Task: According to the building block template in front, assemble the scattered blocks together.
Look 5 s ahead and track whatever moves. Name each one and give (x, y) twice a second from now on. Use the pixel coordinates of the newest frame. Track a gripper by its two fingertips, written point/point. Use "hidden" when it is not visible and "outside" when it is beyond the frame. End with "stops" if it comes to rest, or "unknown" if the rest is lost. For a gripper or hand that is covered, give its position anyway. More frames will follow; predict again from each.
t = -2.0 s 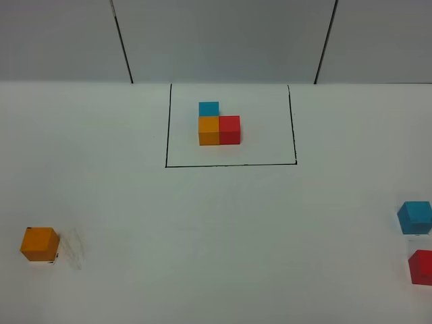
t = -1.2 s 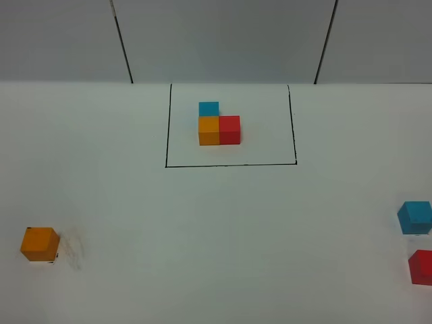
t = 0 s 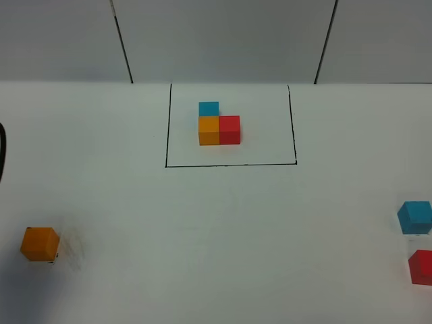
orange block: (40, 244) (40, 244) (40, 244) (40, 244) (40, 244) (41, 242) (42, 220) (121, 210) (174, 209) (198, 216) (213, 230)
left gripper: outside (24, 224)/(0, 228) (42, 233)/(0, 236) (56, 243)/(6, 246) (64, 246)/(11, 248) (54, 243)/(22, 242) (54, 223)/(22, 215) (129, 202)/(116, 230) (178, 201)/(165, 240) (203, 208)/(193, 244) (217, 222)/(208, 258)

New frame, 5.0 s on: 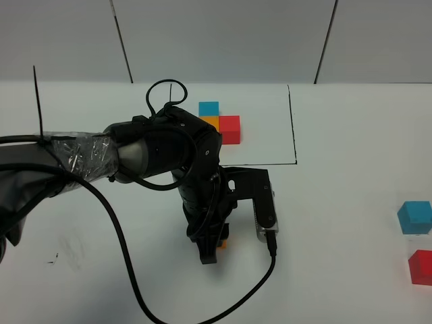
left gripper: (218, 223)/(209, 259) (219, 223)/(211, 260) (220, 225)/(211, 262) (219, 220)/(211, 262) (217, 199)/(212, 255) outside outside outside outside outside outside

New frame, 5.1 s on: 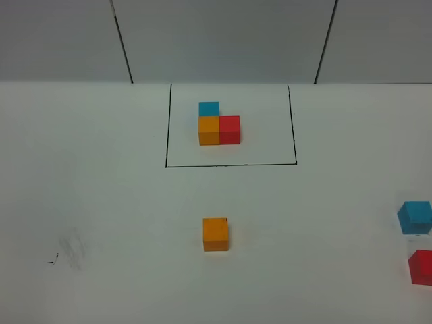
red block: (426, 267) (426, 267) (426, 267) (426, 267) (426, 267) (426, 267) (426, 267) (426, 267) (429, 260) (409, 247) (358, 232)
right gripper: outside outside outside outside outside (414, 255)/(431, 255) (406, 261)/(431, 261) (408, 269)/(431, 268) (419, 264)/(431, 261) (406, 256)/(410, 244) (359, 252)/(360, 226)

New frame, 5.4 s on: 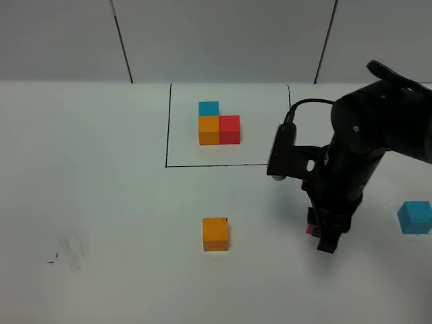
red block: (322, 221) (283, 208) (262, 218) (252, 227) (244, 226) (243, 230) (240, 233) (243, 235) stops
right gripper: (326, 250)/(323, 213) (290, 235)/(281, 200) (271, 248)/(260, 211) (262, 256)/(249, 219) (254, 256)/(242, 219) (253, 259)/(241, 222) (250, 263)/(238, 223) (247, 262)/(241, 212) (264, 240)/(258, 194) (367, 189)/(415, 174) (409, 194)/(431, 189)

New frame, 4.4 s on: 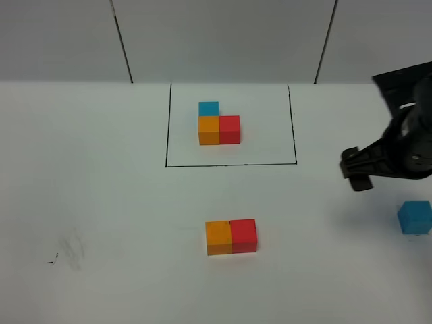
blue block: (416, 217) (416, 217) (416, 217) (416, 217) (416, 217) (408, 211) (371, 186) (310, 174) (262, 176) (235, 188) (225, 196)
right gripper: (362, 189)/(413, 172) (409, 192)/(431, 187) (397, 209)/(431, 205) (393, 220)/(431, 216) (398, 223)/(431, 219) (395, 217)/(425, 213) (357, 191)/(389, 189) (295, 179)/(326, 178) (247, 181)/(277, 180) (221, 194)/(250, 191) (210, 203)/(240, 199)

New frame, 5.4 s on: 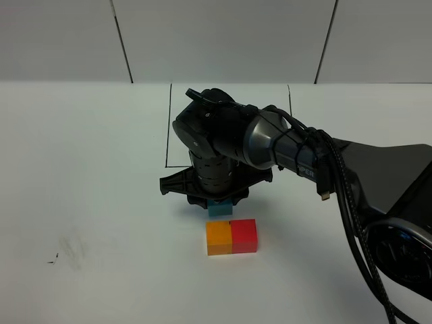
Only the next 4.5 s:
blue block: (220, 200) (219, 200) (221, 206) (219, 213) stops
right gripper: (205, 207)/(235, 204) (205, 208)/(234, 205) (206, 214)/(236, 211) (204, 221)/(234, 219) (204, 221)/(234, 219) (198, 222)/(240, 216) (198, 189)/(236, 177) (198, 92)/(233, 78) outside outside

